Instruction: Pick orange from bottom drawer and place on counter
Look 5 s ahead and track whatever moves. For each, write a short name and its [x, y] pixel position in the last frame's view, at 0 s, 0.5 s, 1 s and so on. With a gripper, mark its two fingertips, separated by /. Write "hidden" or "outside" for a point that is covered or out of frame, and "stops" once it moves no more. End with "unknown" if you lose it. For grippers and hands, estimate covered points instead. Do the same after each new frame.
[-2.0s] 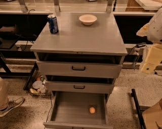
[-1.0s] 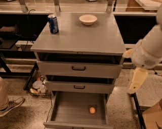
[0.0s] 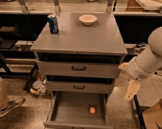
robot gripper with cream fingers: [118, 68]/[127, 100] [117, 75]/[122, 104] [115, 84]/[115, 109] [113, 87]/[112, 112] [110, 91]/[110, 114] [108, 95]/[107, 116] [105, 98]/[105, 119] [102, 100]/[102, 121] [100, 99]/[100, 120] [97, 97]/[97, 117] [95, 96]/[94, 116]

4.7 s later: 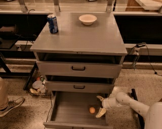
orange: [92, 110] [92, 110] [92, 110] [92, 110] [92, 110] [92, 110] [92, 110] [93, 110] [97, 112] [102, 114] [104, 114]
robot gripper with cream fingers: [97, 96]/[96, 117] [94, 96]/[93, 116] [93, 97]/[92, 116] [92, 98]/[91, 117] [92, 100]/[91, 117] [91, 101]/[90, 116] [91, 104]/[90, 115] [91, 106]/[90, 113] [94, 108]/[94, 115] [99, 109]/[100, 118] [101, 110]/[102, 119]

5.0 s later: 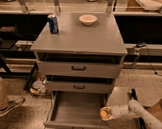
orange: [104, 114] [108, 113] [115, 113] [121, 112] [123, 108] [125, 100] [129, 86] [132, 74] [132, 67] [132, 59] [129, 52]
robot gripper with cream fingers: [101, 110]/[102, 119] [105, 109]/[106, 119] [111, 107]/[112, 118] [118, 106]/[118, 117] [120, 101]/[120, 113] [121, 94]/[122, 106] [125, 79]/[126, 92] [128, 68]/[128, 80] [128, 61]/[128, 73] [128, 53]/[127, 65] [125, 46]/[125, 57]

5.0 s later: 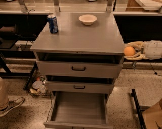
orange: [129, 52] [129, 52] [126, 48] [121, 44] [117, 41] [114, 38] [110, 37] [107, 36] [105, 37] [104, 37] [104, 39]
robot gripper with cream fingers: [125, 46]/[125, 57] [125, 46]/[125, 57] [123, 42]/[121, 53] [118, 38]/[116, 49] [114, 36]/[112, 45] [111, 33]/[108, 42] [108, 32]/[106, 40] [105, 32]/[103, 40] [103, 32]/[100, 41] [101, 33]/[99, 41] [102, 30]/[99, 44]

